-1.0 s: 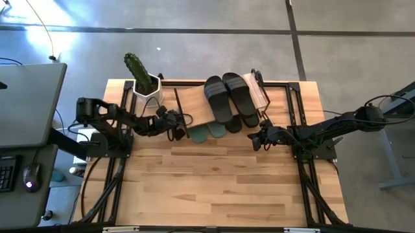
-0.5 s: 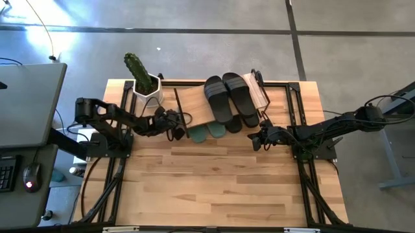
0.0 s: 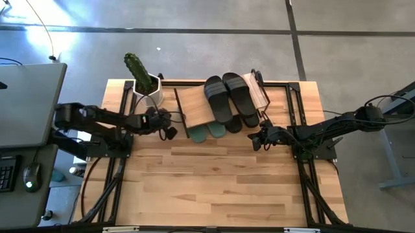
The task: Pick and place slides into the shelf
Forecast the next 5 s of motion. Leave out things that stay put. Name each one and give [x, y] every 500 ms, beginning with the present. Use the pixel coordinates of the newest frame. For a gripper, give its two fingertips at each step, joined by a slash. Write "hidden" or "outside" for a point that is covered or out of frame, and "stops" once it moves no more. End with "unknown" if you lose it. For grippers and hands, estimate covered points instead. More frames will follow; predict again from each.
robot's left gripper: [171, 119]/[171, 119] [169, 124]/[169, 124] [177, 129]/[177, 129] [160, 136]/[160, 136] [140, 126]/[140, 126] [145, 129]/[145, 129] [155, 136]/[155, 136] [163, 139]/[163, 139] stops
robot's right gripper: [248, 136]/[248, 136] [248, 137]/[248, 137] [244, 146]/[244, 146] [270, 120]/[270, 120] [278, 122]/[278, 122] [274, 123]/[274, 123] [267, 126]/[267, 126] [261, 127]/[261, 127] [262, 122]/[262, 122] stops

